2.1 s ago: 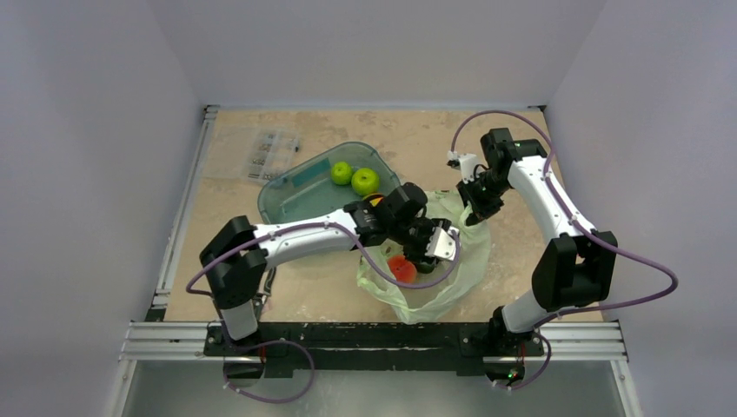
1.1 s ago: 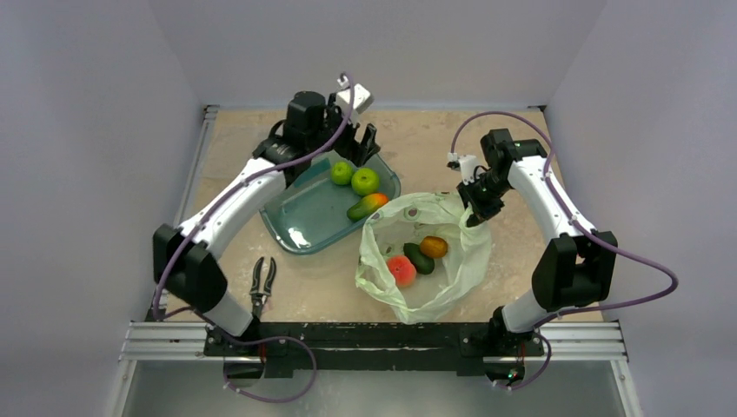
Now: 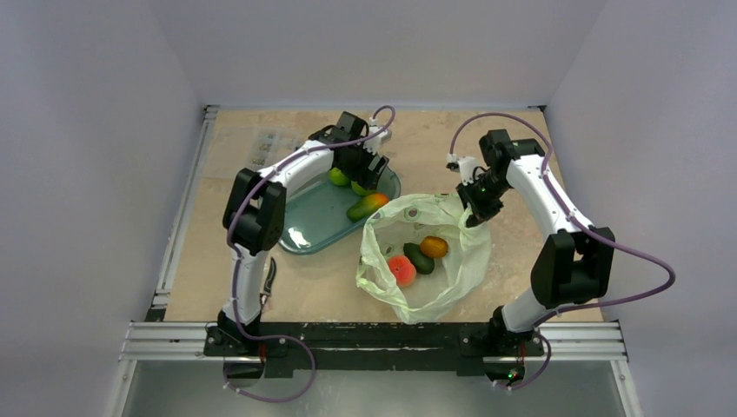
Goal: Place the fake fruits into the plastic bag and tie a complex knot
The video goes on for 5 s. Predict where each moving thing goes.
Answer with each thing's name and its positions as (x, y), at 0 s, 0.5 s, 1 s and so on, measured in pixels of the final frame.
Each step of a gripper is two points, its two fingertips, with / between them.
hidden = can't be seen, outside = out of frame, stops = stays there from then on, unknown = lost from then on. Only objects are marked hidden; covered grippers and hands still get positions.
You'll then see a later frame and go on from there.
pale green plastic bag: (424, 256) (424, 256) (423, 254) (421, 248) (419, 245) stops
large green apple: (364, 182) (370, 173) (427, 222) (415, 238) (409, 234) stops
small round green fruit: (340, 175) (339, 175) hidden (339, 175) hidden hidden (339, 175) (342, 179) (388, 198) (429, 234) (422, 244)
robot's left gripper: (357, 174)/(375, 188) (361, 165)/(377, 179) (436, 216)/(427, 249) (428, 221)/(420, 250) (387, 144)/(399, 180) (337, 163)/(356, 178) (337, 159)/(357, 173) (334, 174)/(352, 185) (376, 154)/(385, 173) (434, 227)/(429, 248) (438, 207)/(434, 243)
robot's right gripper: (468, 230)/(468, 230) (468, 230)/(468, 230) (468, 224)/(468, 224) (465, 222)/(465, 222) (465, 222)/(465, 222) (465, 222)/(465, 222) (466, 222)/(466, 222) (465, 223)/(465, 223) (465, 222)/(465, 222) (460, 217)/(460, 217) (460, 215)/(460, 215)

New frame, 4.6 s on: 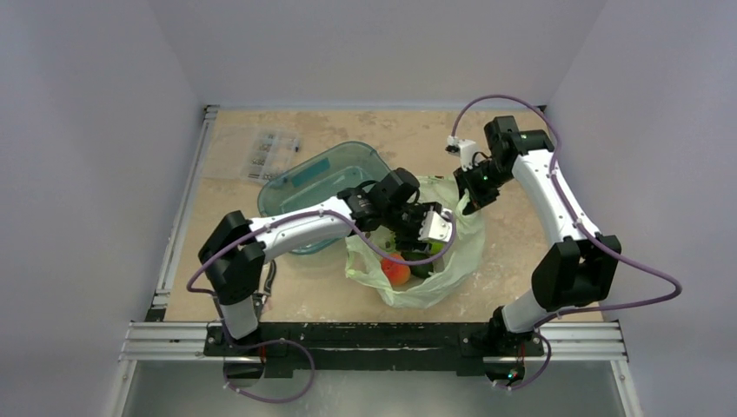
small round green fruit: (430, 242) (420, 245) (412, 248) (413, 248) (413, 248) (412, 247) (408, 249) stops
green and orange mango: hidden hidden (366, 206) (365, 205) (365, 196) (421, 191) (437, 244) (434, 253) stops
robot's left gripper: (433, 229)/(428, 249) (437, 196)/(436, 235) (357, 152)/(377, 171) (353, 191)/(372, 201) (351, 200)/(363, 205) (413, 177)/(415, 199) (431, 216)/(429, 245) (411, 182)/(414, 220) (441, 199)/(447, 226) (457, 204)/(466, 217) (468, 210)/(470, 212)
robot's right gripper: (460, 216)/(460, 216) (461, 215)/(461, 215) (476, 214)/(476, 214) (478, 219)/(478, 219) (475, 216)/(475, 216) (468, 212)/(468, 212) (463, 207)/(463, 207) (451, 206)/(451, 206) (441, 205)/(442, 205) stops

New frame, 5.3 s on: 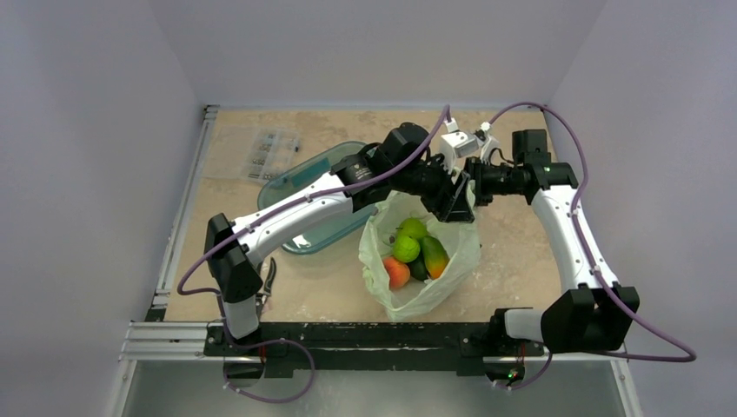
pale green plastic bag: (419, 251) (420, 252) (421, 253) (405, 234) (403, 241) (400, 249) (399, 246) (398, 244) (398, 242) (394, 237) (388, 240)
small round green fruit: (405, 248) (405, 248) (405, 248) (402, 247) (390, 245) (388, 249) (386, 249) (384, 249) (383, 247) (378, 244) (374, 245)
green and orange mango: (434, 257) (434, 258) (435, 260) (431, 260) (426, 264) (425, 266) (422, 266) (420, 266) (420, 265) (415, 262) (411, 259)
red peach: (394, 272) (395, 272) (396, 272) (393, 273) (389, 274) (386, 276) (383, 276) (381, 275) (379, 275) (372, 270) (371, 271)
robot's left gripper: (463, 205)/(473, 218) (467, 212)/(467, 212) (456, 230)/(456, 230) (431, 190)/(431, 190) (413, 212)/(413, 212) (404, 231)/(404, 231) (391, 209)/(388, 223) (390, 161)/(399, 198) (424, 182)/(424, 184) (414, 173)/(414, 173) (421, 179)/(421, 179)
robot's right gripper: (440, 203)/(441, 203) (439, 203)/(443, 204) (438, 172)/(452, 179) (464, 161)/(479, 147) (434, 207)/(441, 169) (407, 201)/(412, 175) (399, 185)/(399, 185) (404, 172)/(404, 172) (409, 170)/(412, 164) (423, 195)/(435, 159) (396, 204)/(402, 178)

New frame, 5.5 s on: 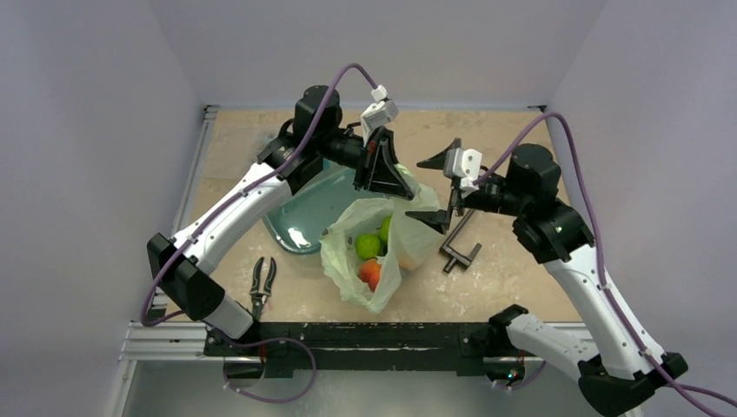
pale green plastic bag: (381, 244) (375, 237) (383, 246) (386, 254) (389, 258) (397, 264) (401, 271) (401, 269) (402, 267) (398, 262) (395, 239)
large green apple: (390, 230) hidden hidden hidden (399, 250) (401, 252) (402, 253) (402, 253) (402, 252) (401, 251) hidden
green and orange mango: (407, 256) (387, 268) (390, 274) (396, 285) (397, 293) (396, 298) (401, 299) (401, 299) (399, 298) (396, 294) (378, 271)
red peach: (371, 273) (358, 273) (356, 271) (356, 267) (360, 268) (362, 271) (365, 272) (364, 271) (363, 274) (362, 272) (362, 264)
robot's left gripper: (413, 195)/(413, 195) (412, 181)/(411, 184) (308, 206)/(323, 215) (322, 258)/(337, 251) (343, 198)/(343, 198) (325, 251)/(337, 238) (351, 244)/(354, 230) (344, 213)/(344, 212) (331, 233)/(337, 235) (334, 230)/(334, 230) (314, 197)/(314, 197)
robot's right gripper: (406, 211)/(416, 167) (387, 208)/(387, 206) (402, 222)/(402, 222) (406, 238)/(406, 238) (409, 244)/(409, 244) (422, 258)/(422, 258) (427, 268)/(427, 268) (426, 265)/(426, 265) (425, 260)/(425, 260) (425, 254)/(425, 254) (436, 225)/(436, 225)

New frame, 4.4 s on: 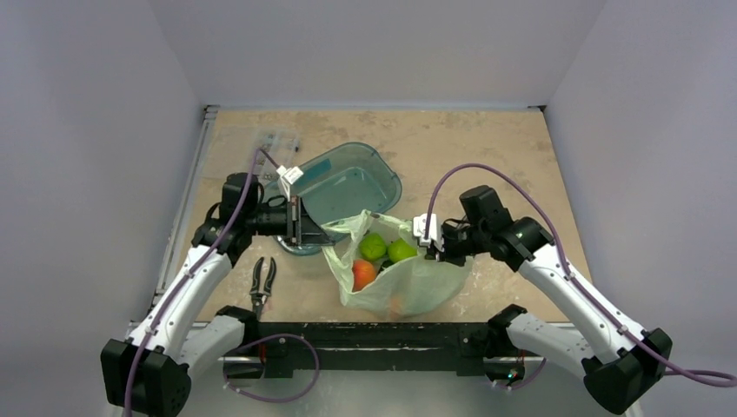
pale green plastic bag: (398, 266) (395, 239) (394, 244) (399, 250) (398, 249) (383, 253) (374, 255) stops
green and orange mango: (398, 297) (378, 271) hidden hidden hidden hidden hidden hidden hidden hidden hidden
red peach: (363, 273) (360, 263) (371, 271) (379, 273) (379, 273) (378, 273) (373, 275) (373, 275) hidden hidden hidden
robot's left gripper: (334, 241)/(334, 241) (315, 191)/(315, 191) (298, 245)/(298, 245) (301, 273)/(301, 273) (314, 239)/(308, 265) (363, 171)/(363, 211) (401, 203)/(401, 203) (400, 176)/(400, 176) (398, 175)/(398, 175) (387, 176)/(391, 182) (346, 190)/(352, 217)
robot's right gripper: (425, 257)/(425, 257) (438, 224)/(438, 224) (425, 217)/(425, 217) (421, 221)/(421, 221) (422, 215)/(422, 215) (407, 219)/(407, 219) (396, 222)/(397, 215) (394, 213)/(411, 184) (375, 195)/(379, 192) (377, 214)/(377, 214) (387, 222)/(387, 222)

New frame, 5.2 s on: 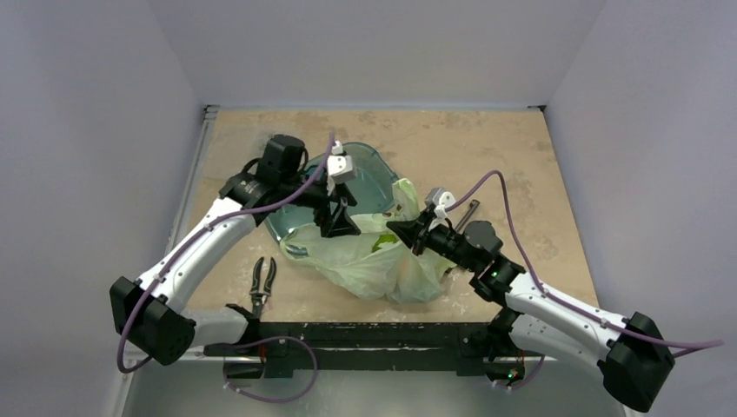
pale green plastic bag: (371, 252) (374, 250) (383, 252) (383, 252) (381, 251) (372, 235) (367, 216) (386, 235) stops
small round green fruit: (386, 244) hidden hidden hidden (386, 244) hidden hidden hidden (377, 228) (377, 228) hidden
red peach: hidden hidden hidden hidden hidden (366, 271) (353, 257) (356, 269) stops
small orange fruit: hidden hidden (404, 272) (405, 269) (405, 266) (396, 253) (383, 229) (398, 231) (401, 234) (402, 236) hidden
robot's left gripper: (357, 206)/(361, 231) (377, 243)/(377, 243) (392, 264)/(392, 264) (329, 190)/(343, 221) (294, 240)/(315, 251) (303, 224)/(303, 224) (304, 183)/(304, 183) (344, 250)/(344, 250) (349, 210)/(349, 210) (355, 208)/(355, 208) (356, 207)/(356, 207)
robot's right gripper: (387, 224)/(387, 224) (385, 220)/(388, 217) (383, 216)/(386, 214) (393, 210)/(393, 210) (397, 210)/(397, 210) (382, 203)/(382, 203) (372, 150)/(372, 150) (376, 192)/(378, 190) (397, 174)/(419, 143) (347, 228)/(363, 194) (350, 221)/(350, 221)

